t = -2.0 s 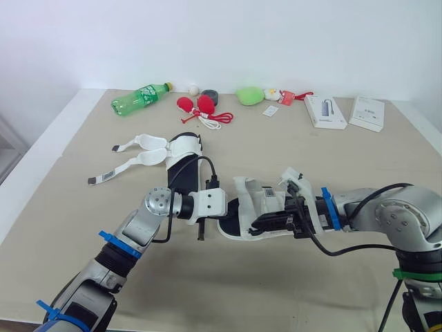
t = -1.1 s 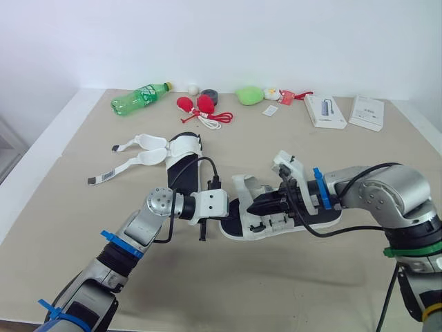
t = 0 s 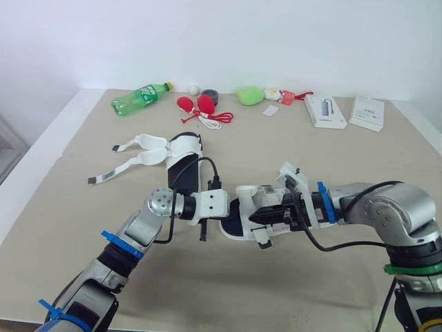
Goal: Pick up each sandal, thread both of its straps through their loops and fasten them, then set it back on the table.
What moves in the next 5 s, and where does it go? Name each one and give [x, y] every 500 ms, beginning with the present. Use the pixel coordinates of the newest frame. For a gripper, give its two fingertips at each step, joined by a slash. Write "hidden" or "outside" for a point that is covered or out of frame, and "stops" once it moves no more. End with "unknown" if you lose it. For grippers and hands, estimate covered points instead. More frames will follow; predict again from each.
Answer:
white and black strap sandal: [278, 212] [277, 213] [276, 210] stops
left gripper: [238, 210]/[237, 216] [237, 210]/[236, 215] [235, 205]/[233, 210] [233, 197]/[233, 203] [234, 199]/[233, 204] stops
right gripper: [249, 216]/[249, 219] [277, 229]/[276, 243] [271, 230]/[264, 250] [256, 223]/[247, 242] [246, 232]/[247, 237] [253, 255]/[251, 261] [260, 277]/[255, 286] [260, 216]/[266, 250] [245, 224]/[258, 251] [247, 238]/[255, 248] [245, 223]/[251, 225]

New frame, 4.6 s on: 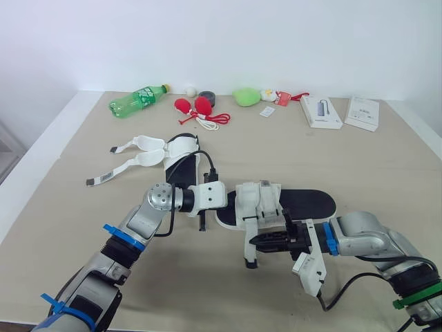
white and black strap sandal: [274, 207] [275, 207] [275, 207] [275, 202] [275, 201] [276, 201] [277, 201] [276, 202] [266, 201] [257, 203] [248, 206]
white and black strap sandal: [179, 167] [179, 167] [179, 167] [179, 167] [179, 167] [179, 167] [179, 167] [179, 167] [171, 167] [167, 167] [166, 167]
left gripper: [235, 201]/[234, 206] [235, 201]/[234, 206] [235, 201]/[235, 207] [237, 202]/[237, 207] [238, 202]/[237, 208] [238, 203]/[238, 208] [239, 203]/[238, 209] [237, 202]/[235, 212] [225, 192]/[222, 218] [220, 191]/[216, 226] [220, 198]/[218, 237]
right gripper: [249, 241]/[254, 247] [244, 218]/[250, 219] [240, 196]/[246, 191] [250, 181]/[247, 187] [245, 176]/[242, 183] [239, 175]/[237, 178] [243, 173]/[242, 178] [275, 146]/[270, 157] [287, 153]/[281, 175] [275, 166]/[274, 191] [253, 177]/[260, 196]

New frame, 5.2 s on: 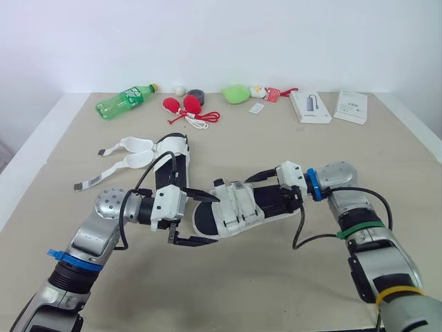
white and black strap sandal: [244, 207] [244, 208] [239, 211] [235, 214] [234, 215] [233, 216] [233, 216] [233, 216] [234, 216] [240, 211] [285, 181]
left gripper: [220, 201]/[218, 241] [225, 202]/[222, 242] [227, 202]/[224, 242] [227, 202]/[224, 242] [227, 202]/[224, 242] [228, 202]/[224, 243] [229, 203]/[224, 243] [227, 207]/[222, 246] [223, 212]/[219, 251] [218, 215]/[213, 253] [222, 216]/[217, 253]
right gripper: [244, 181]/[254, 198] [245, 173]/[253, 200] [240, 171]/[248, 201] [237, 182]/[243, 197] [236, 187]/[240, 194] [243, 190]/[246, 200] [255, 195]/[258, 211] [254, 202]/[257, 226] [244, 212]/[246, 238] [237, 224]/[234, 228] [270, 181]/[266, 183]

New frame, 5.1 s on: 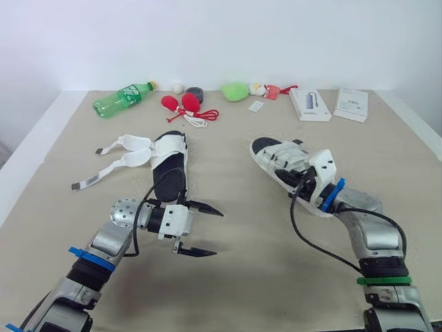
white and black strap sandal: [296, 174] [330, 180] [334, 183] stops
white and black strap sandal: [164, 165] [164, 165] [164, 165] [164, 165] [164, 165] [164, 165] [164, 165] [164, 165] [164, 165] [165, 165] [184, 180]
left gripper: [224, 216]/[218, 253] [232, 194]/[233, 230] [233, 189]/[238, 224] [234, 185]/[242, 218] [233, 181]/[243, 213] [225, 175]/[239, 204] [188, 162]/[217, 177] [168, 158]/[207, 166] [164, 155]/[204, 160] [173, 153]/[195, 156] [197, 177]/[201, 180]
right gripper: [278, 170]/[275, 172] [313, 169]/[309, 172] [319, 170]/[304, 174] [318, 171]/[296, 179] [292, 171]/[279, 193] [267, 171]/[262, 203] [246, 167]/[245, 199] [237, 165]/[237, 197] [238, 161]/[235, 191] [243, 153]/[235, 179] [247, 158]/[240, 184]

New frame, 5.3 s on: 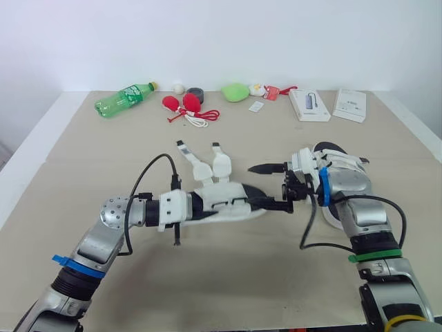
white and black strap sandal: [207, 199] [213, 204] [211, 205] [211, 211] stops
left gripper: [217, 207]/[218, 212] [220, 216]/[222, 219] [219, 217]/[220, 221] [217, 222]/[219, 229] [198, 211]/[193, 241] [191, 175]/[200, 189] [196, 182]/[200, 187] [207, 169]/[211, 170] [212, 160]/[216, 158] [209, 153]/[211, 151] [216, 157]/[218, 157]
right gripper: [247, 169]/[245, 201] [255, 178]/[253, 210] [258, 180]/[256, 212] [258, 181]/[256, 212] [262, 176]/[260, 205] [251, 210]/[252, 215] stops

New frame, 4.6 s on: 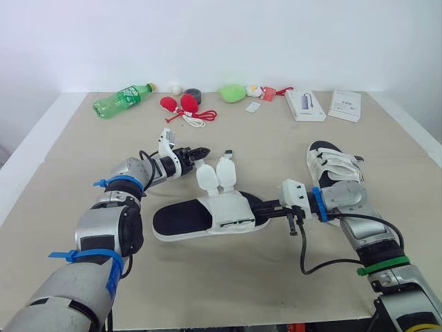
left gripper: [208, 151]/[210, 150] [218, 159]/[220, 159] [229, 167]/[230, 168] [216, 181]/[216, 190] [198, 198]/[197, 214] [206, 209]/[210, 225] [225, 223]/[229, 231] [233, 230]/[235, 233] [226, 232]/[227, 241] [220, 235]/[222, 255] [224, 226]/[228, 245]

